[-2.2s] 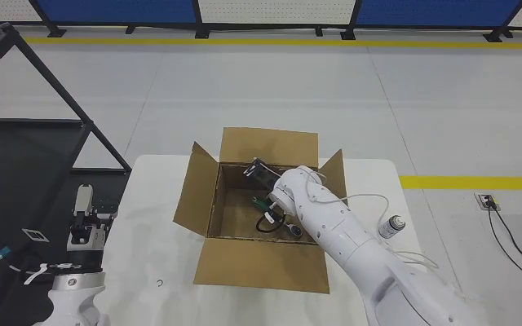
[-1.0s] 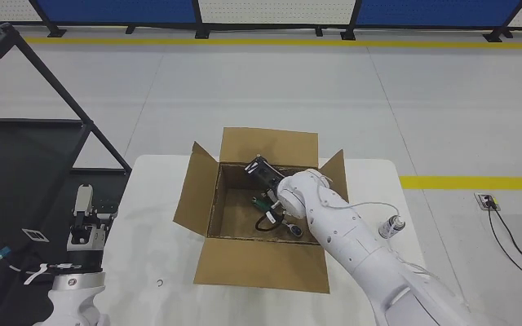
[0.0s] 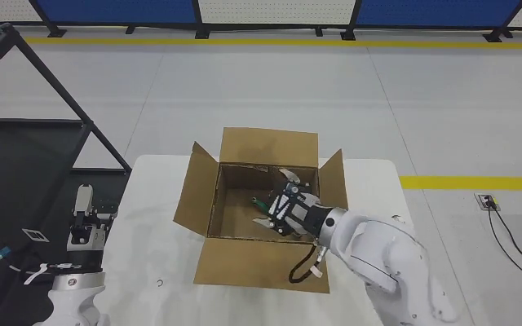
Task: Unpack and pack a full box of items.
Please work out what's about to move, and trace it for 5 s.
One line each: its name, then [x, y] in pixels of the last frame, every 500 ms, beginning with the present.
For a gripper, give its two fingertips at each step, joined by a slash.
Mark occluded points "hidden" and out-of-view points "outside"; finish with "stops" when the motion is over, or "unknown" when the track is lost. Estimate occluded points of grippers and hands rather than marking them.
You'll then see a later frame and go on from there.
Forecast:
spray can: [391, 227] [391, 227] [391, 227] [391, 227] [391, 227] [391, 227] [394, 224] [398, 201] [365, 184] [316, 184] [299, 186]
robot's right gripper: [253, 225]/[285, 172] [334, 208]/[389, 169] [367, 208]/[423, 181] [378, 204]/[435, 187] [382, 223]/[430, 210] [378, 229]/[421, 218] [382, 225]/[409, 218] [400, 197]/[413, 194] [365, 181]/[380, 171] [296, 191]/[307, 177] [291, 190]/[303, 177]

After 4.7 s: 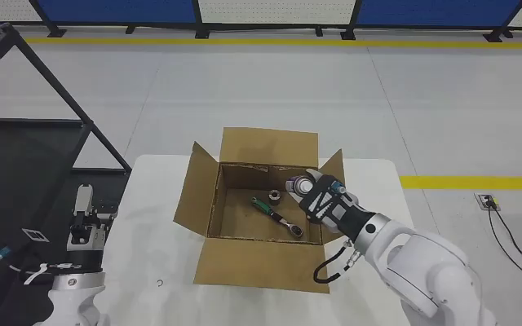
spray can: [299, 186] [299, 186] [252, 192] [246, 198] [245, 204] [244, 207] [242, 210] stops
robot's right gripper: [291, 190]/[302, 177] [291, 191]/[302, 177] [241, 200]/[248, 185] [242, 201]/[249, 189] [242, 208]/[248, 197] [238, 212]/[245, 202] [237, 214]/[244, 204] [232, 222]/[248, 194] [225, 225]/[248, 184] [226, 225]/[253, 178] [225, 227]/[252, 180]

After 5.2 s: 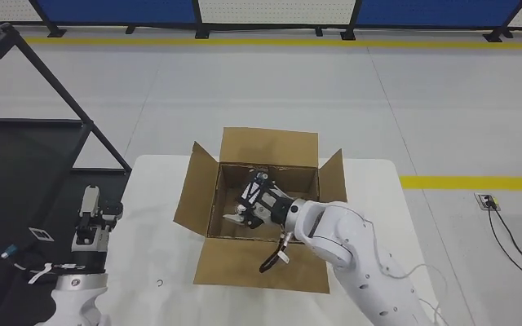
robot's left gripper: [109, 203]/[90, 187] [139, 202]/[131, 189] [143, 203]/[136, 193] [150, 200]/[145, 191] [154, 197]/[150, 188] [151, 197]/[145, 186] [162, 205]/[158, 188] [179, 205]/[179, 192] [203, 210]/[211, 200] [217, 211]/[236, 201] [222, 213]/[242, 203]
robot's right gripper: [224, 221]/[254, 173] [265, 204]/[302, 158] [268, 204]/[304, 159] [275, 203]/[311, 159] [352, 179]/[363, 161] [365, 173]/[371, 162] [360, 173]/[364, 175] [345, 188]/[346, 188] [321, 195]/[323, 190] [302, 198]/[306, 194] [285, 201]/[292, 200]

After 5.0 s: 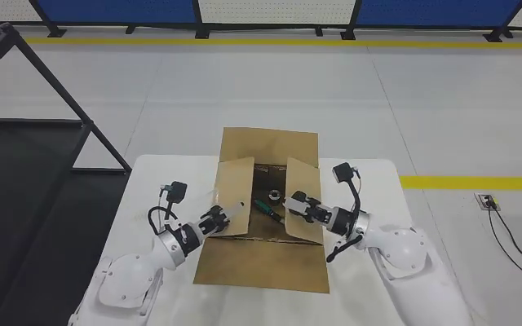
robot's left gripper: [222, 213]/[242, 203] [224, 215]/[245, 205] [227, 219]/[251, 211] [227, 220]/[252, 211] [227, 219]/[251, 210] [216, 215]/[236, 207] [191, 243]/[193, 245] [187, 257]/[189, 262] [182, 276]/[182, 271] [205, 277]/[206, 268] [206, 264]/[200, 260]
robot's right gripper: [285, 201]/[292, 200] [278, 201]/[288, 203] [278, 202]/[290, 205] [277, 205]/[291, 209] [278, 205]/[292, 207] [286, 201]/[294, 198] [303, 197]/[304, 189] [301, 202]/[303, 193] [303, 191]/[304, 186] [311, 184]/[310, 181] [314, 179]/[311, 180]

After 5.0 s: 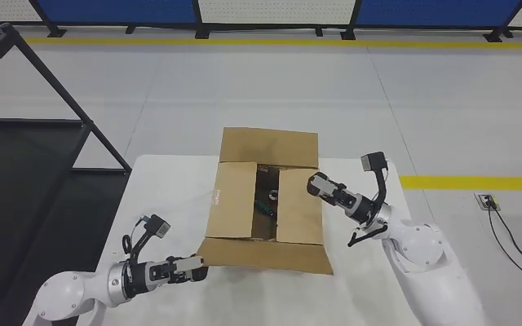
robot's left gripper: [206, 264]/[200, 260] [207, 243]/[199, 238] [206, 221]/[197, 209] [213, 213]/[208, 196] [215, 210]/[212, 191] [216, 207]/[212, 184] [216, 208]/[213, 186] [219, 210]/[216, 187] [220, 205]/[218, 181] [222, 201]/[220, 175] [224, 199]/[222, 172]
robot's right gripper: [314, 179]/[311, 180] [322, 165]/[315, 172] [335, 144]/[325, 160] [334, 131]/[330, 152] [329, 127]/[331, 151] [322, 134]/[327, 159] [315, 131]/[314, 154] [325, 126]/[317, 145] [333, 134]/[321, 147] [325, 161]/[315, 169] [327, 162]/[316, 177]

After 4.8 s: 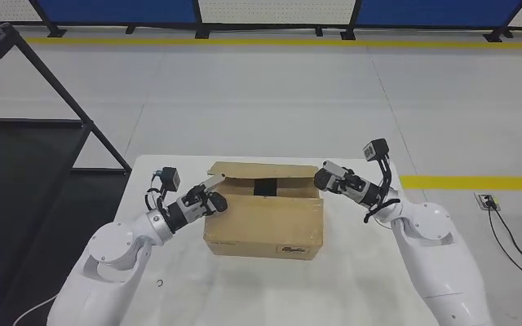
robot's left gripper: [223, 200]/[222, 174] [224, 197]/[221, 170] [222, 196]/[219, 168] [221, 196]/[216, 169] [174, 191]/[153, 169] [172, 206]/[149, 186] [169, 206]/[145, 185] [174, 225]/[155, 197] [179, 228]/[165, 197] [189, 215]/[177, 183] [191, 209]/[176, 176]
robot's right gripper: [326, 163]/[317, 176] [320, 163]/[311, 184] [315, 164]/[307, 190] [315, 168]/[309, 193] [308, 170]/[304, 195] [307, 175]/[304, 197] stops

